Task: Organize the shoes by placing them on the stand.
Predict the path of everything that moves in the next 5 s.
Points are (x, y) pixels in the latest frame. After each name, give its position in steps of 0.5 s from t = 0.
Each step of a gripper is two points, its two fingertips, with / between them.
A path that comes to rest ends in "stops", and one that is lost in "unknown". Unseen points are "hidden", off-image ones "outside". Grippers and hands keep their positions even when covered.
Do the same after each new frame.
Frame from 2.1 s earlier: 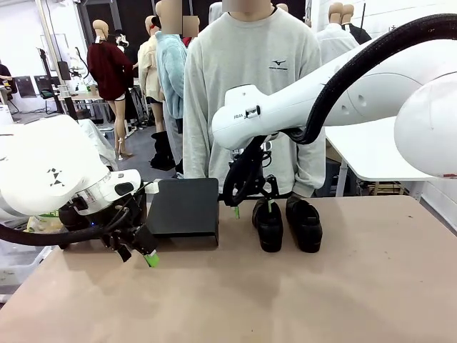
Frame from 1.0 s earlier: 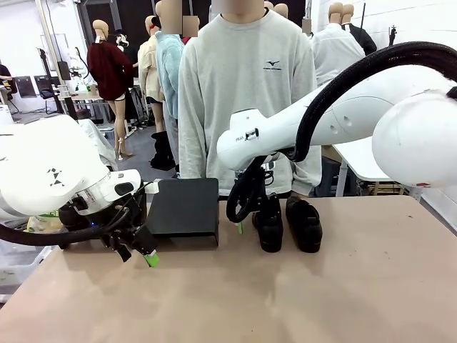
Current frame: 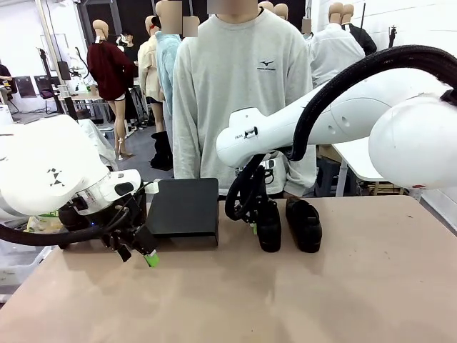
black leather shoe: (268, 224) (266, 226) (274, 210) (260, 235) (246, 261) (234, 281) (228, 284) stops
robot's right gripper: (258, 234)/(257, 234) (256, 234)/(255, 234) (263, 220)/(261, 220) (270, 238)/(268, 238) (233, 269)/(232, 269) (219, 292)/(217, 292) (216, 293)/(207, 294) (227, 284)/(197, 287) (233, 277)/(193, 281) (233, 275)/(193, 279) (279, 260)/(239, 261)

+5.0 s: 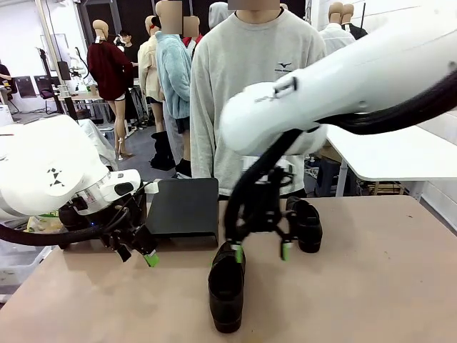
black leather shoe: (227, 286) (227, 286) (227, 286) (227, 286) (227, 286) (227, 286) (227, 286) (228, 287) (220, 270) (183, 209) (171, 190)
robot's left gripper: (154, 264)/(129, 258) (165, 259)/(140, 253) (206, 265)/(176, 256) (218, 283)/(183, 275) (229, 284)/(193, 280) (228, 291)/(195, 290) (222, 291)/(206, 290) (213, 291)/(211, 291) (209, 279)/(207, 279) (163, 207)/(161, 208) (163, 204)/(162, 205)
robot's right gripper: (279, 260)/(239, 261) (327, 275)/(288, 273) stops

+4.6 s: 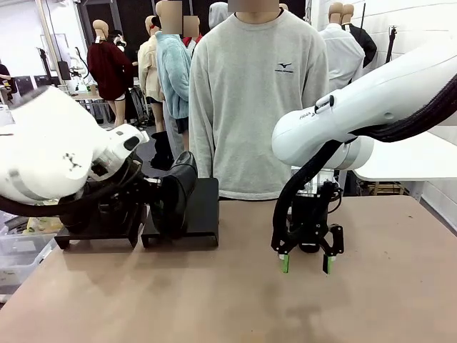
black leather shoe: (174, 195) (171, 188) (159, 188) (155, 192) (155, 196) (155, 198) stops
robot's left gripper: (161, 207)/(160, 207) (162, 201)/(161, 201) (145, 196)/(144, 196) (144, 199)/(143, 199) (142, 202)/(140, 202) (145, 203)/(141, 204) (152, 199)/(134, 202) (159, 193)/(130, 198) stops

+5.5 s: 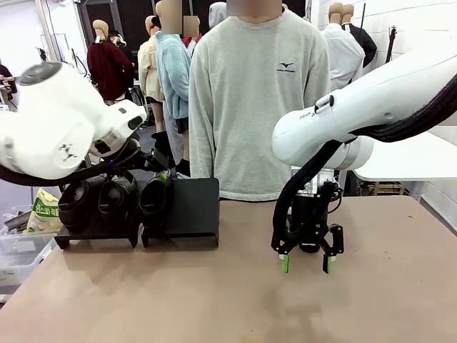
black leather shoe: (304, 224) (304, 224) (304, 224) (304, 224) (304, 224) (304, 224) (304, 224) (302, 224) (301, 224) (301, 223) (292, 237)
robot's left gripper: (164, 177)/(133, 180) (165, 246)/(130, 245) (170, 261)/(136, 261) (173, 266)/(139, 263) stops
robot's right gripper: (325, 273)/(286, 272) (325, 273)/(286, 272) (325, 272)/(286, 270) (339, 221)/(301, 219) (309, 206)/(278, 206) (302, 219)/(273, 220) (302, 228)/(273, 230) (296, 231)/(282, 232) (292, 231)/(290, 231) (293, 223)/(292, 223) (280, 248)/(279, 248)

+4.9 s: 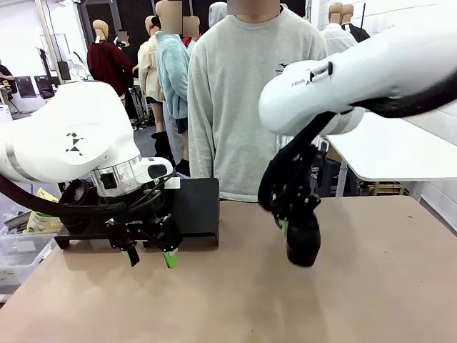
black leather shoe: (300, 231) (261, 262) (252, 274) (249, 280) stops
robot's left gripper: (172, 265)/(138, 263) (172, 265)/(138, 263) (172, 265)/(138, 263) (172, 265)/(138, 263) (172, 265)/(138, 263) (172, 265)/(138, 263) (172, 265)/(138, 263) (172, 265)/(137, 263) (178, 264)/(143, 262) (227, 260)/(189, 266) (237, 263)/(200, 269)
robot's right gripper: (287, 236)/(285, 236) (250, 266)/(248, 266) (242, 278)/(239, 278) (246, 271)/(225, 268) (258, 257)/(222, 249) (261, 257)/(225, 249) (265, 251)/(229, 244) (325, 222)/(292, 220) (358, 227)/(327, 229) stops

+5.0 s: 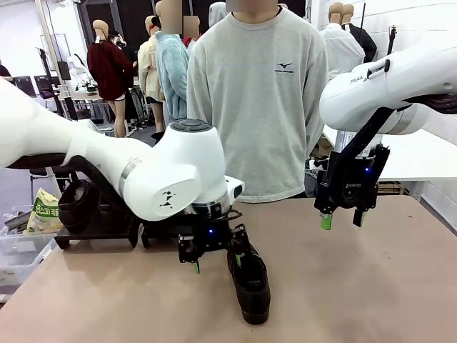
black leather shoe: (249, 280) (249, 280) (249, 280) (249, 280) (248, 281) (231, 248) (211, 206) (200, 192) (196, 190) (195, 191) (193, 191)
robot's left gripper: (237, 263)/(200, 269) (248, 272)/(211, 277) (249, 289)/(215, 294) (242, 294)/(225, 296) (236, 295)/(235, 295) (239, 283)/(237, 283) (202, 221)/(200, 221) (186, 209)/(185, 209) (184, 209)/(183, 209) (182, 201)/(181, 201) (182, 207)/(180, 207)

